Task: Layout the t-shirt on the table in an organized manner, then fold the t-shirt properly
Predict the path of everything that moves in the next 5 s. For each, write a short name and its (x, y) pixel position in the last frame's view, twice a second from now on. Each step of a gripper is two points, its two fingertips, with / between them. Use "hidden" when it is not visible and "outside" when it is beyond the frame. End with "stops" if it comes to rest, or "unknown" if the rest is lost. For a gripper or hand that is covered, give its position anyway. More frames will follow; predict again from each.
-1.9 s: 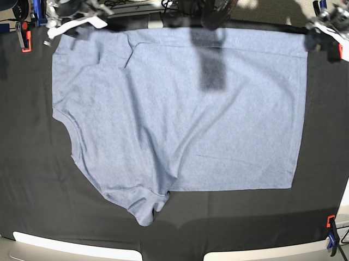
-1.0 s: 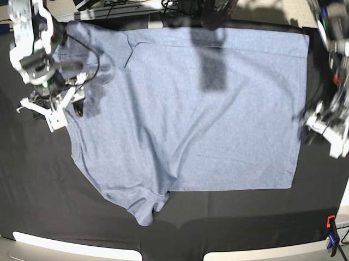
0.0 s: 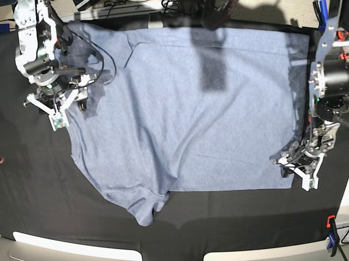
blue t-shirt: (179, 111) (179, 111) (179, 111) (179, 111) (179, 111) (179, 111) (179, 111) (181, 126) (181, 122) (181, 117) (180, 113)
robot's left gripper: (296, 173)/(286, 174) (289, 170)/(280, 170) (282, 171)/(282, 171) (282, 170)/(282, 170) (282, 168)/(281, 168) (282, 169)/(281, 169) (282, 170)/(281, 170) (289, 202)/(289, 202) (303, 185)/(303, 186) (306, 153)/(305, 153) (306, 152)/(305, 152)
robot's right gripper: (81, 110)/(65, 115) (81, 108)/(65, 113) (75, 152)/(59, 154) (77, 188)/(64, 188) (94, 183)/(81, 185) (89, 176)/(76, 178) (87, 172)/(87, 172) (78, 195)/(78, 195) (86, 179)/(86, 179) (70, 150)/(70, 150) (92, 183)/(76, 183)

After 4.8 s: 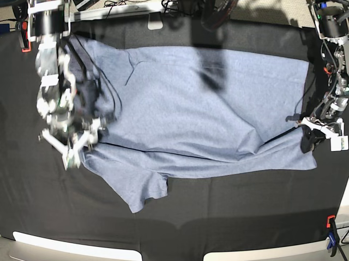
blue t-shirt: (180, 113) (180, 113) (180, 113) (180, 120) (183, 133) (182, 124) (179, 109) (176, 103) (173, 98) stops
robot's left gripper: (306, 151)/(305, 151) (306, 152)/(305, 152) (306, 151)/(305, 151) (308, 160)/(307, 160) (319, 200)/(318, 201) (313, 173)/(313, 173) (305, 150)/(305, 150) (306, 132)/(305, 132) (305, 122)/(304, 122) (306, 119)/(305, 119) (315, 111)/(305, 110)
robot's right gripper: (90, 149)/(74, 152) (102, 183)/(88, 181) (105, 168)/(95, 167) (96, 204)/(95, 204) (93, 228)/(92, 228) (98, 203)/(98, 203) (77, 160)/(77, 160) (62, 124)/(62, 124) (67, 104)/(66, 104) (67, 101)/(67, 101) (75, 103)/(61, 104)

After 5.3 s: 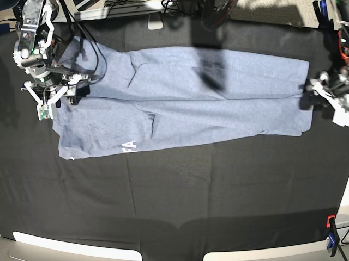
blue t-shirt: (173, 97) (172, 97) (173, 95) (189, 92) (196, 91) (196, 91) (196, 91) (196, 91) (196, 91) (196, 93) (193, 94)
robot's left gripper: (312, 109)/(302, 108) (292, 91)/(285, 92) (296, 89)/(295, 89) (325, 91)/(324, 91) (322, 87)/(315, 90) (314, 79)/(308, 81) (332, 78)/(325, 80) (311, 79)/(306, 82) (311, 88)/(310, 88) (323, 95)/(323, 95) (299, 109)/(299, 109)
robot's right gripper: (75, 103)/(61, 105) (75, 104)/(61, 105) (74, 105)/(61, 107) (72, 123)/(58, 125) (76, 124)/(61, 126) (77, 131)/(61, 133) (79, 131)/(64, 133) (79, 130)/(64, 133) (80, 128)/(65, 131) stops

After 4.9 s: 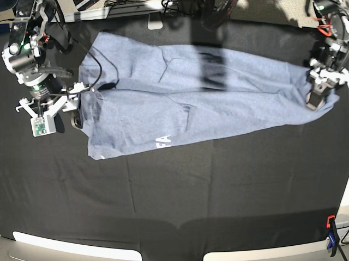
blue t-shirt: (194, 94) (192, 94) (192, 95) (191, 95) (176, 97) (158, 96) stops
robot's left gripper: (308, 108)/(308, 108) (296, 104)/(291, 105) (301, 111)/(301, 111) (295, 111)/(294, 111) (231, 103)/(231, 103) (183, 104)/(174, 99) (172, 119)/(160, 109) (196, 106)/(183, 99) (175, 133)/(161, 127) (177, 145)/(164, 137) (251, 111)/(237, 106)
robot's right gripper: (80, 126)/(65, 129) (80, 124)/(65, 128) (80, 123)/(65, 126) (80, 123)/(65, 126) (81, 123)/(66, 126) (81, 123)/(66, 126) (81, 122)/(66, 126) (83, 123)/(68, 126) (83, 121)/(68, 124) (78, 116)/(63, 119) (104, 63)/(92, 73)

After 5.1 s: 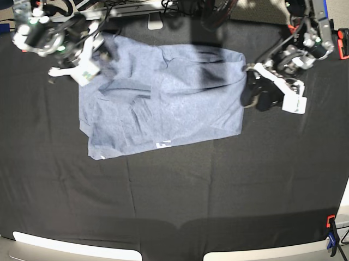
blue t-shirt: (158, 96) (158, 96) (158, 96) (158, 96) (159, 98) (161, 102) (163, 105) stops
robot's left gripper: (257, 108)/(244, 104) (264, 110)/(250, 106) stops
robot's right gripper: (108, 58)/(97, 69) (108, 36)/(102, 50) (107, 27)/(102, 41) (105, 34)/(100, 46) (104, 41)/(99, 53) (102, 53)/(101, 53) (108, 104)/(107, 105) (126, 99)/(119, 108) (128, 117)/(118, 125) (76, 111)/(61, 114) (91, 103)/(78, 102)

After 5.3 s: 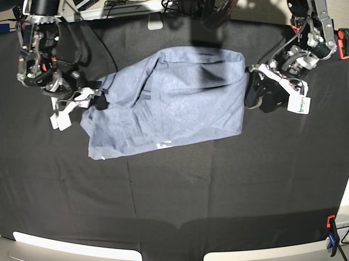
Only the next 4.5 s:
blue t-shirt: (166, 103) (168, 103) (194, 100) (201, 98) (208, 95) (211, 94) (213, 93) (213, 92) (218, 109) (220, 117)
robot's left gripper: (264, 110)/(250, 106) (264, 109)/(250, 106) (264, 107)/(251, 102) (290, 109)/(276, 106) (294, 110)/(280, 107) (288, 110)/(277, 107) (255, 78)/(255, 78) (218, 49)/(218, 49) (252, 91)/(252, 91) (257, 123)/(257, 123)
robot's right gripper: (106, 105)/(95, 104) (103, 113)/(101, 113) (186, 112)/(185, 113) (236, 84)/(235, 85) (275, 63)/(266, 74) (269, 80)/(260, 90) (214, 153)/(214, 153) (201, 153)/(201, 153) (171, 130)/(171, 130) (190, 90)/(190, 90)

